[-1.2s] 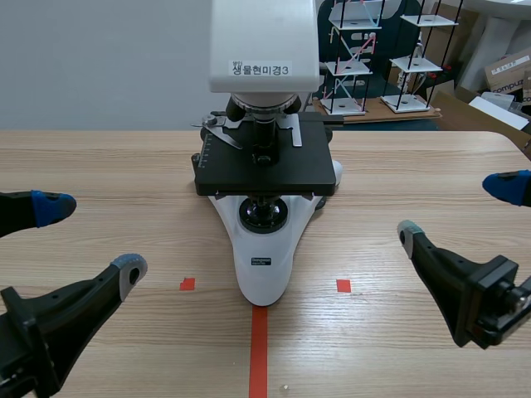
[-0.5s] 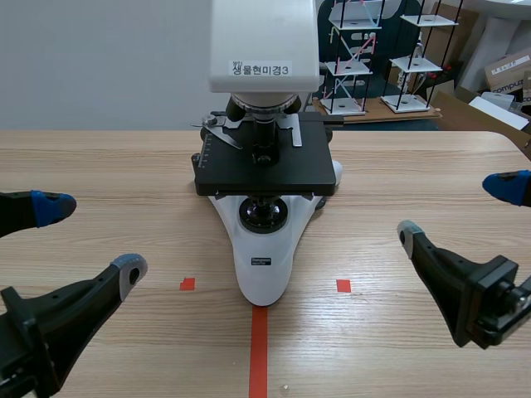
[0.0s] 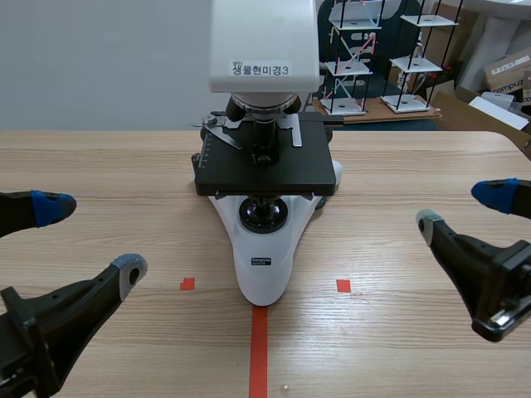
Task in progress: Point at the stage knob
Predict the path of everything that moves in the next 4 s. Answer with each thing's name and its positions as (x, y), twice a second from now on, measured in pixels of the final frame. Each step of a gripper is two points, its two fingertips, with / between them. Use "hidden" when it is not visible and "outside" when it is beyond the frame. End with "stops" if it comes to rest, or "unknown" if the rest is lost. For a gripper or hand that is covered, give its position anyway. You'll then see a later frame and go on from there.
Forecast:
robot's right gripper: (425, 219)/(476, 191) (433, 193)/(434, 192) (378, 189)/(378, 189) (347, 188)/(347, 188) stops

